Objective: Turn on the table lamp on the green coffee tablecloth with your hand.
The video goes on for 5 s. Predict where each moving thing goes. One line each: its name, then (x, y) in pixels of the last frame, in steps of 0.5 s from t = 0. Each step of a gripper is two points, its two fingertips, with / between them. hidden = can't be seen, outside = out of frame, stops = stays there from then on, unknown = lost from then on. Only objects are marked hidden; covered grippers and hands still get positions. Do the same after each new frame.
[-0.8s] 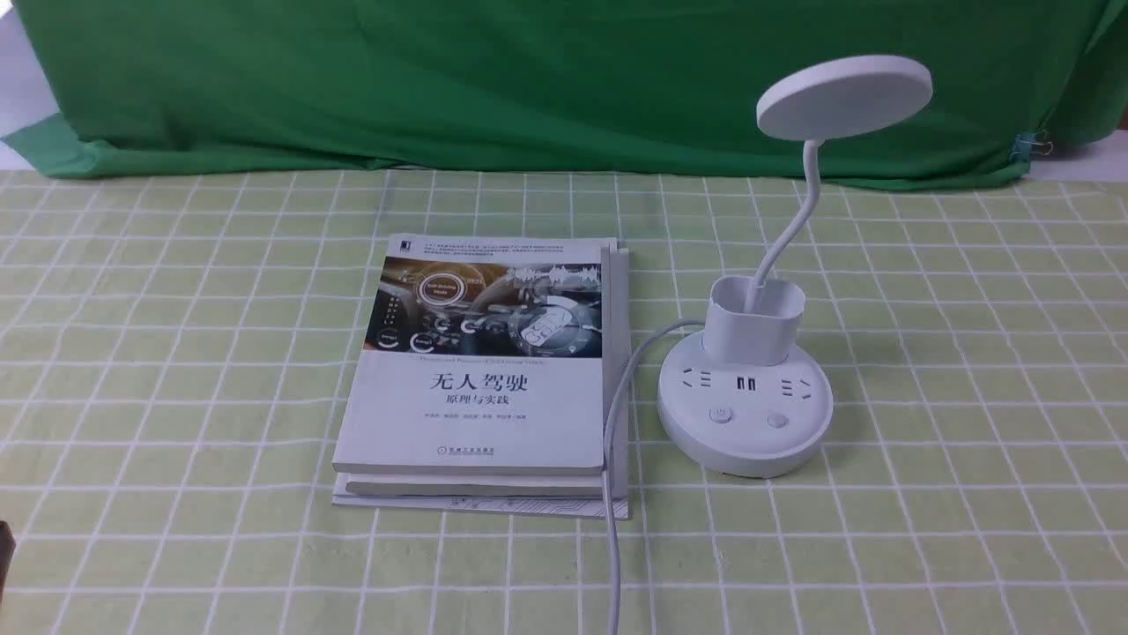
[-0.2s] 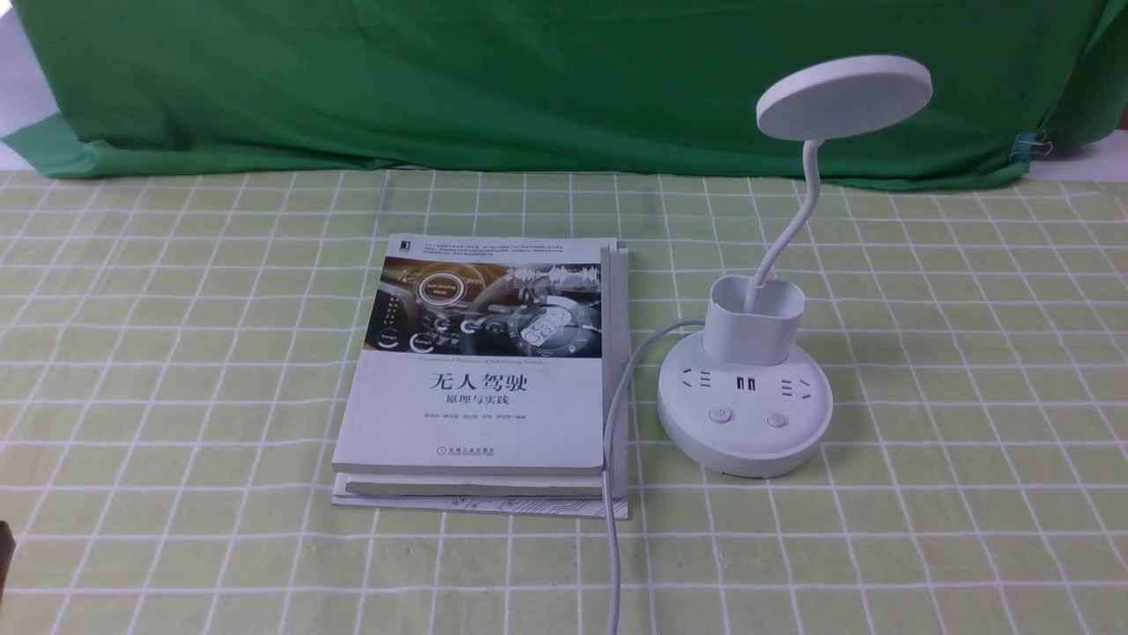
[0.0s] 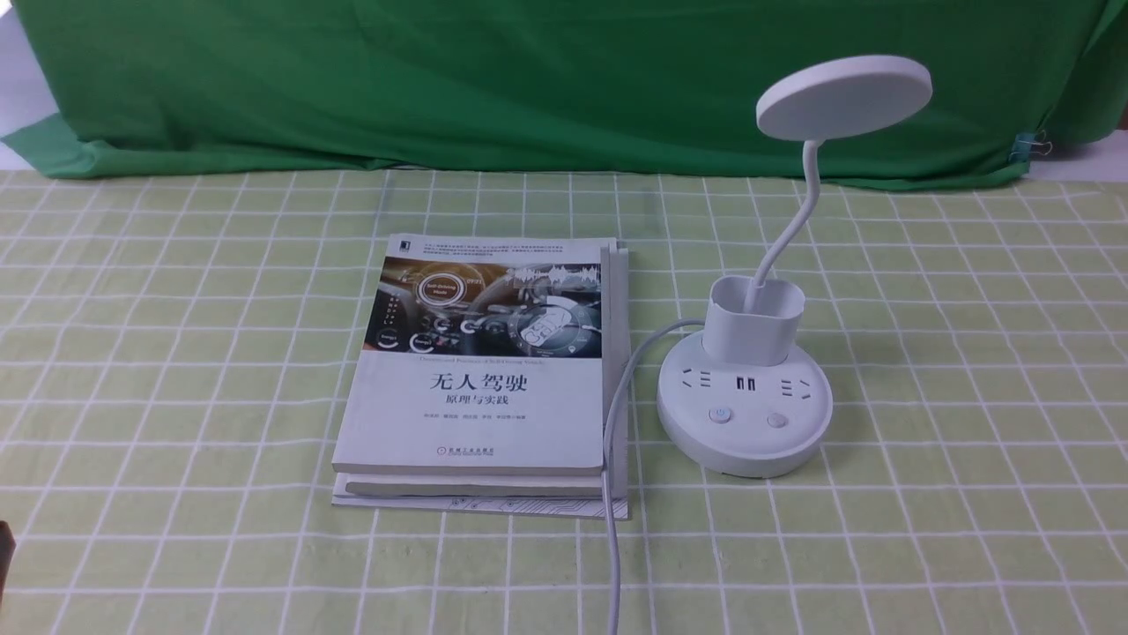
robot's right gripper: outside outside outside (1064, 486)/(1069, 485) (815, 428)/(819, 427) (776, 398)/(779, 396) (775, 406)/(778, 405) (783, 404)/(786, 403) (779, 415)/(782, 413) (789, 396)/(793, 394) (908, 560)/(913, 559)

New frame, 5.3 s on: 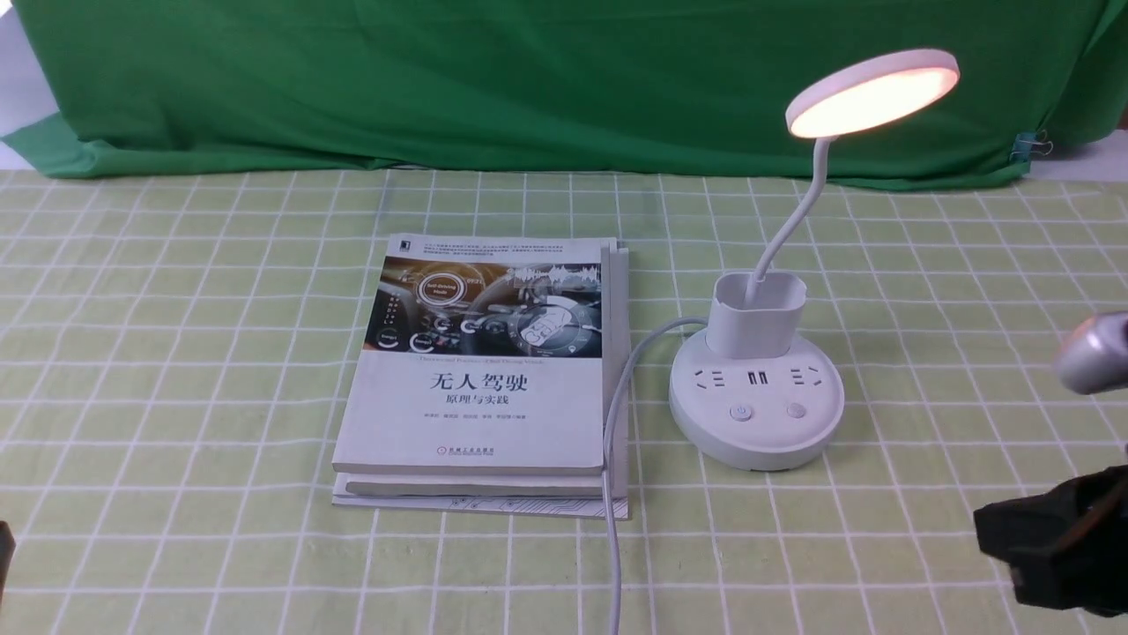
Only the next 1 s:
robot's right gripper: (984, 528)/(990, 527) outside outside

